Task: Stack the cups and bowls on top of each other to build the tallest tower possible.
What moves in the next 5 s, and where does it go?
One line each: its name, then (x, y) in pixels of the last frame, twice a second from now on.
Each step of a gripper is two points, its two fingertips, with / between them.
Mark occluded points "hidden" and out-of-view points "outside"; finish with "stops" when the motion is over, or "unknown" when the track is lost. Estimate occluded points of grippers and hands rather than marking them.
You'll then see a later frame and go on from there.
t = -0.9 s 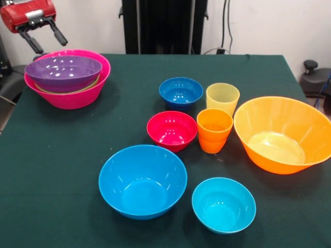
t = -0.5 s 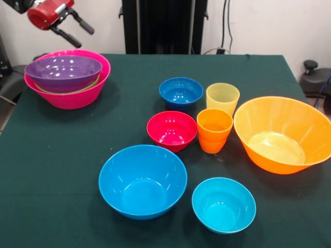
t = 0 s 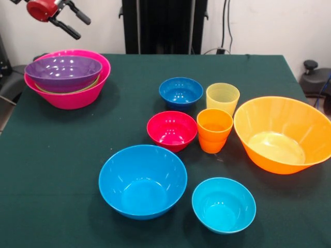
gripper: (90, 23)/(83, 34) (86, 24)/(78, 35) (60, 46)/(42, 51) (57, 56)/(37, 60) (76, 60)/(57, 65) (85, 53)/(64, 59) (95, 59)/(73, 66) (143, 65)/(126, 73) (207, 102)/(200, 113) (224, 116)/(224, 130) (212, 132)/(212, 147)

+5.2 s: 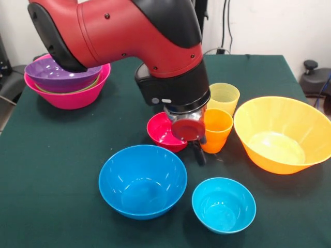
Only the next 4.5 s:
gripper: (204, 144)/(203, 160) (200, 159)/(199, 175) (198, 166)/(199, 182) (164, 178)/(164, 195) (137, 186)/(135, 203) (127, 189)/(123, 206) (122, 200)/(117, 219) (125, 198)/(118, 218) (133, 202)/(126, 222) (125, 206)/(117, 225)

